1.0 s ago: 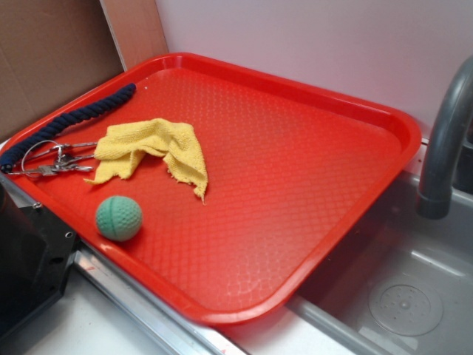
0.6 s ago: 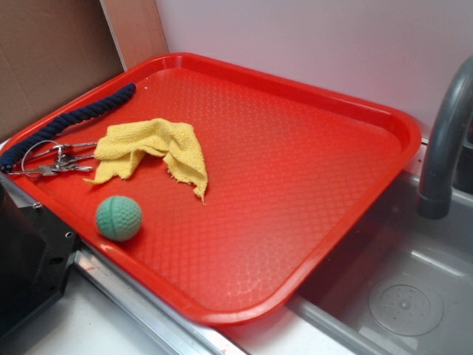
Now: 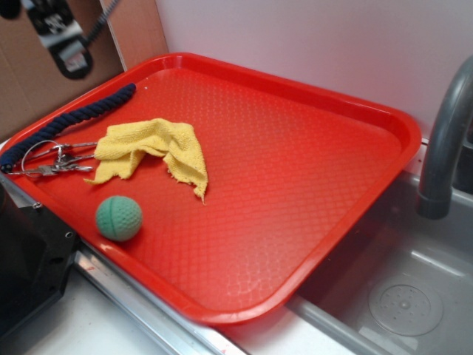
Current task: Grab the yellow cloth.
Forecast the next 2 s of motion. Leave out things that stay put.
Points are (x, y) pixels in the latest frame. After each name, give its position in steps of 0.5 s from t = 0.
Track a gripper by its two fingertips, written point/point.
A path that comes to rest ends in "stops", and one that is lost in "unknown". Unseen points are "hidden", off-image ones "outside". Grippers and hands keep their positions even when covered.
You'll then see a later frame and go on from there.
yellow cloth: (152, 150) (152, 151) (148, 154) (143, 156) (142, 149)
robot's right gripper: (63, 30)/(83, 59) (179, 97)/(187, 132) (179, 128)/(181, 160) (164, 148)/(165, 167) (167, 156)/(168, 166)

